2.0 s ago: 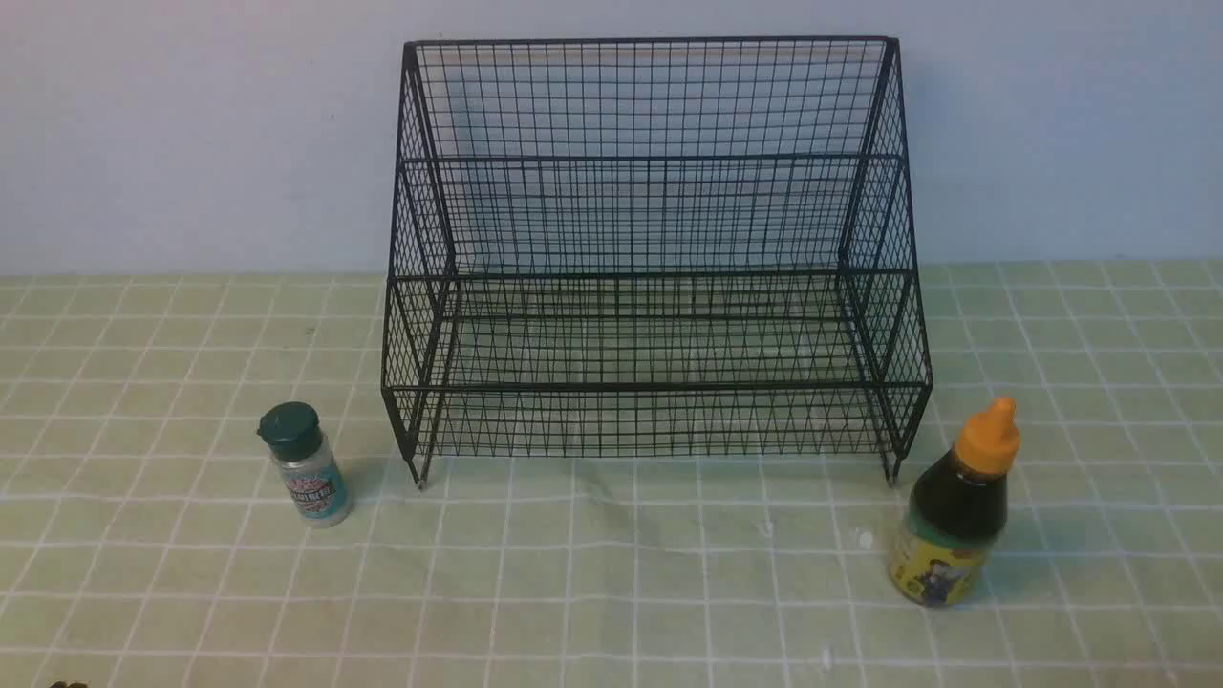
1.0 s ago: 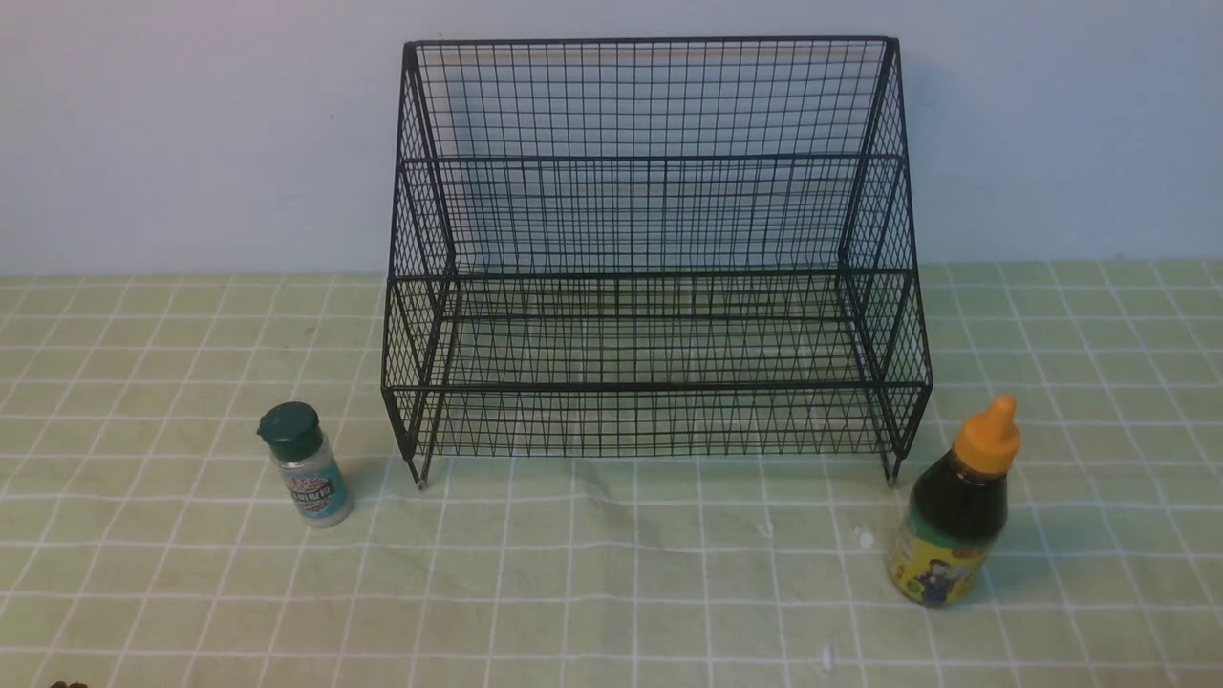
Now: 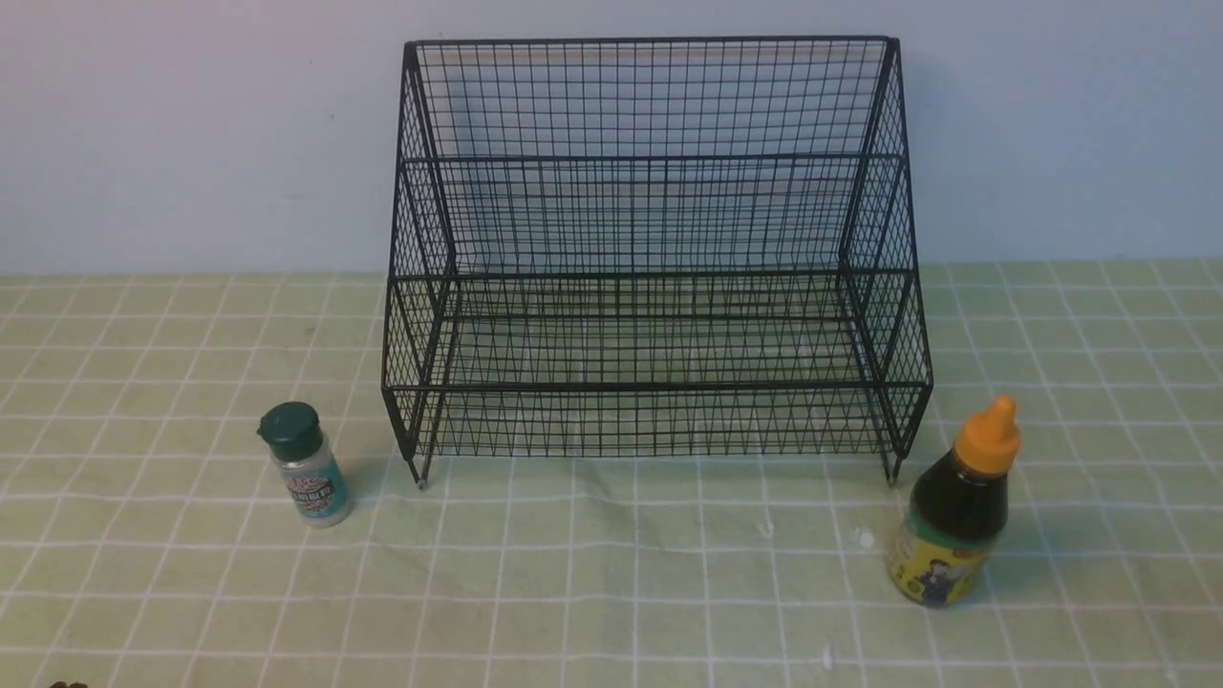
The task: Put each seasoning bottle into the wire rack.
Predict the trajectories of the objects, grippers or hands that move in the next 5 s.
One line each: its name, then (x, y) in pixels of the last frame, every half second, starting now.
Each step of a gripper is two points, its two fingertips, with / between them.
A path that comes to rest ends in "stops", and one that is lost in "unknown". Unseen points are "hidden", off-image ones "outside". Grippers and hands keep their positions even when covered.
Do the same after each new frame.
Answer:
dark sauce bottle with orange cap: (954, 512) (954, 512) (954, 512) (954, 512) (959, 512) (983, 407) (869, 226) (833, 325) (808, 338) stops
robot's right gripper: outside outside (1156, 362)/(1169, 362) (976, 394)/(1050, 372) (927, 471)/(1002, 454) (991, 316)/(1047, 303) (870, 170)/(918, 160) (816, 279)/(859, 271) (799, 252)/(868, 248) outside outside

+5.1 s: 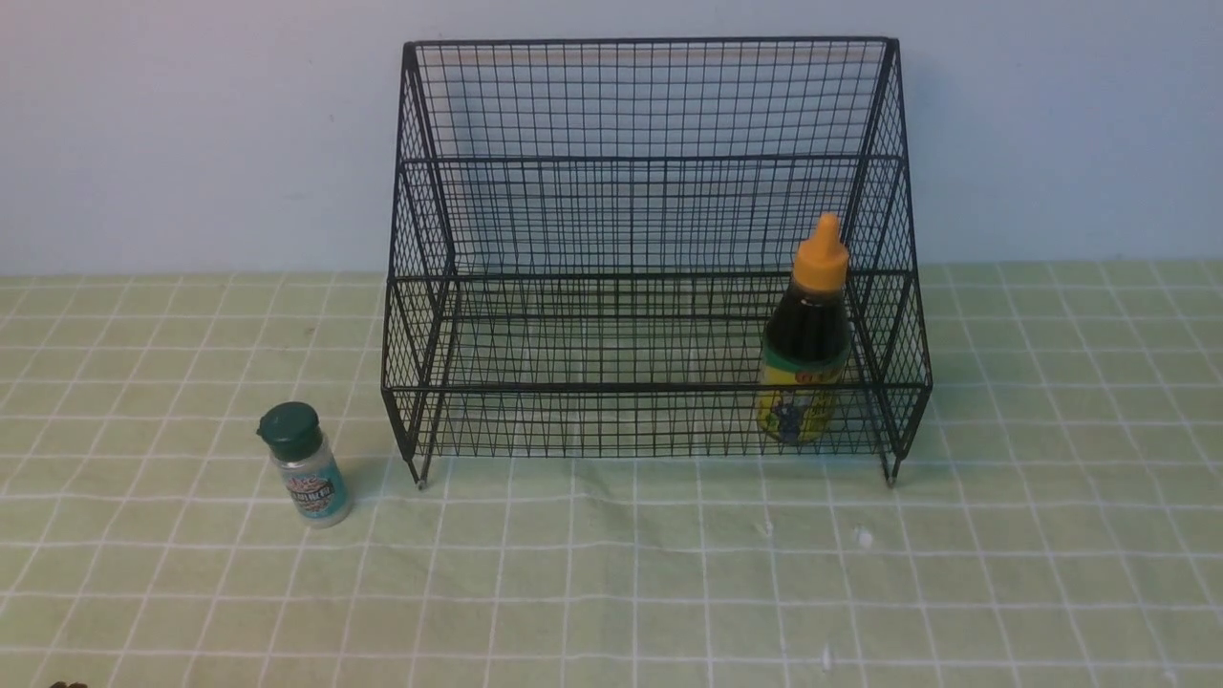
robot's left gripper: outside outside outside outside outside (56, 681)/(56, 681) outside (193, 486)/(193, 486) (259, 455)/(260, 455) (240, 396)/(304, 401) (272, 447)/(318, 453)

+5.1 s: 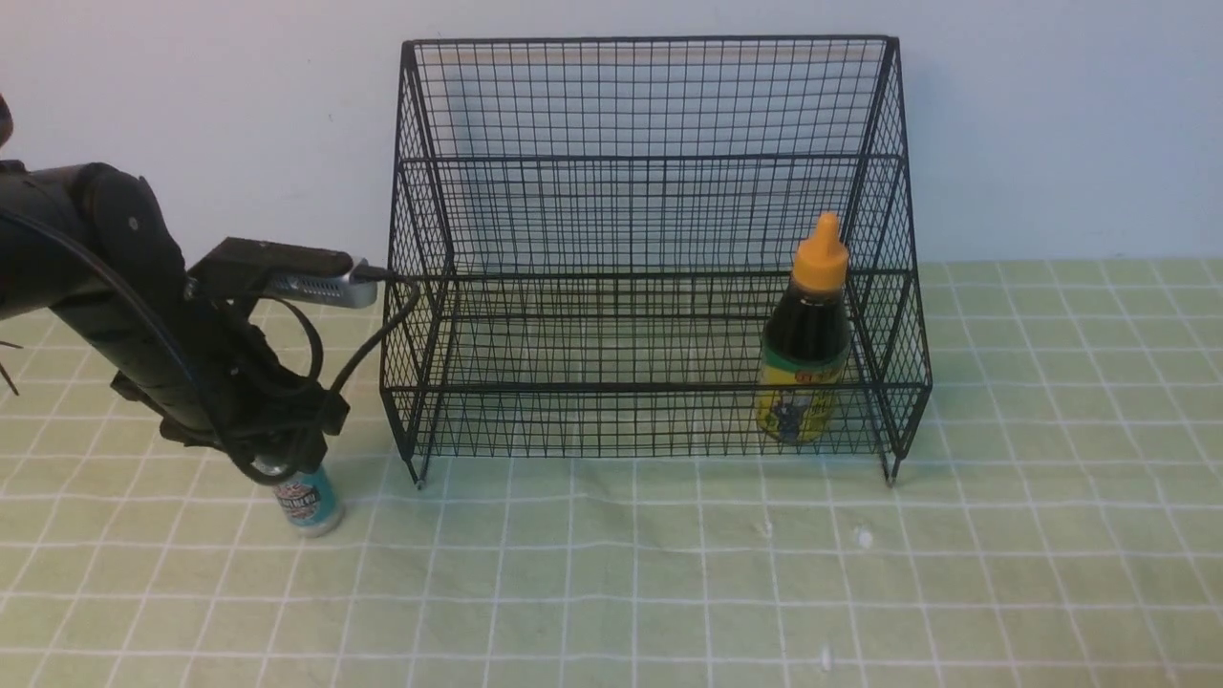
small shaker with green cap: (296, 476) (303, 339) (393, 296) (452, 338) (459, 368) stops
robot's left gripper: (268, 451)/(314, 459) (202, 249)/(259, 256) (397, 255)/(448, 265) (425, 330)/(471, 340) (424, 346)/(484, 360) (357, 151)/(362, 152) (86, 89)/(86, 89) outside outside outside outside

